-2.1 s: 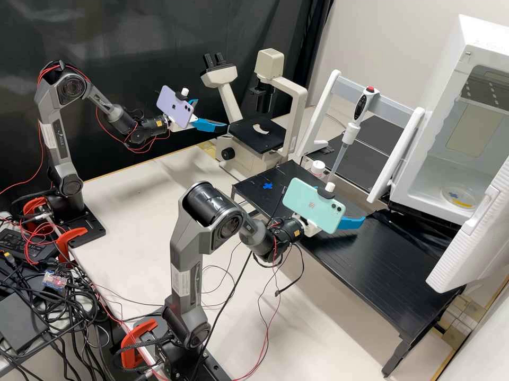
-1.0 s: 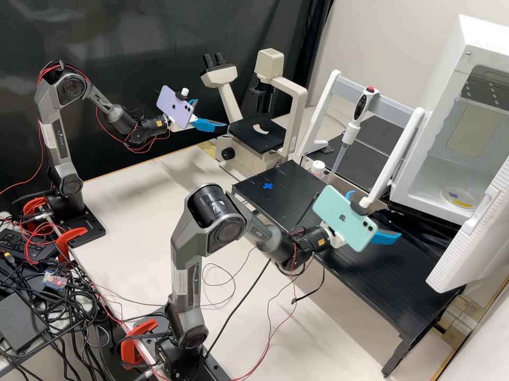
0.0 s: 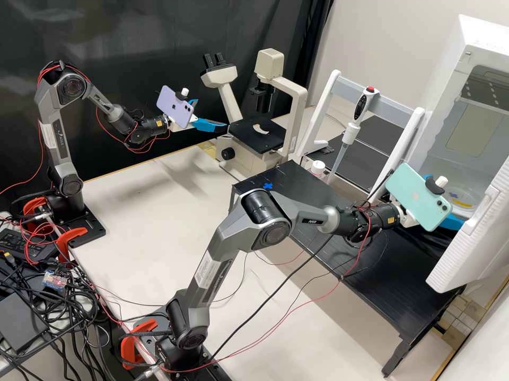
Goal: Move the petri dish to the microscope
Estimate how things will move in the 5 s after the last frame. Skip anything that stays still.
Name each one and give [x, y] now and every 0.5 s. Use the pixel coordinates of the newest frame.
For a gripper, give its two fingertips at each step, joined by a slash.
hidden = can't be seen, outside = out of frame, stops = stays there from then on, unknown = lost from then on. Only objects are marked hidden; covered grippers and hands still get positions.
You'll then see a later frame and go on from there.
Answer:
robot's right gripper: [474, 224]/[436, 181] [470, 210]/[431, 175] [464, 210]/[440, 187] [465, 214]/[441, 191] [464, 215]/[439, 192] [469, 226]/[432, 190] [474, 219]/[434, 184] [485, 203]/[441, 170] [484, 213]/[442, 180] [488, 218]/[447, 184] [484, 211]/[458, 190]

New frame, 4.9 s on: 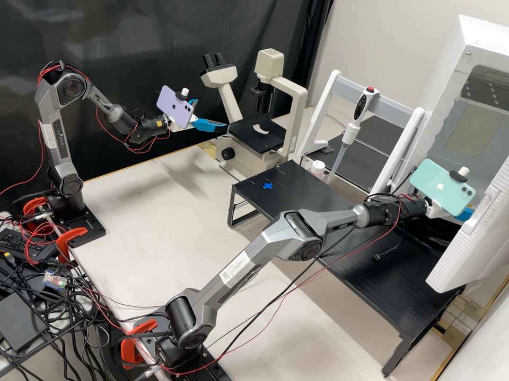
clear petri dish: [459, 196] [459, 195] [459, 193] [455, 195] [449, 198] [440, 206] [406, 208] [348, 193] [298, 168] [274, 151] [270, 145]
robot's right gripper: [484, 212]/[458, 190] [481, 209]/[454, 188] [478, 207]/[451, 186] [476, 205]/[449, 184] [466, 207]/[439, 186] [457, 216]/[431, 191] [432, 220]/[404, 194] [363, 204]/[334, 184] [318, 173]/[287, 162] [292, 151]/[261, 146] [289, 146]/[259, 142]

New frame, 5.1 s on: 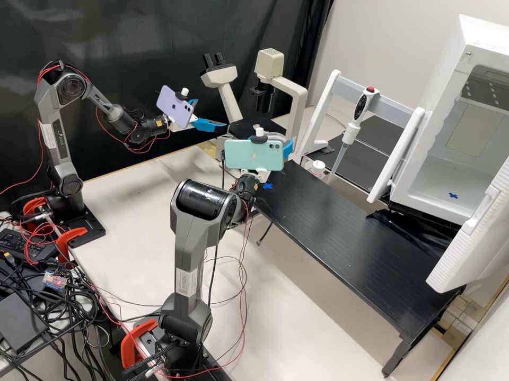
clear petri dish: [270, 144] [254, 137] [247, 131] [253, 129] [263, 130] [268, 128] [264, 127] [262, 127] stops
robot's right gripper: [289, 143]/[259, 140] [274, 134]/[245, 136] [265, 124]/[237, 128] [264, 132]/[237, 133] [286, 141]/[260, 134] [289, 137]/[263, 130] [285, 132]/[259, 126] [280, 132]/[254, 126] [282, 132]/[242, 124] [278, 131]/[237, 124] [278, 138]/[236, 131]

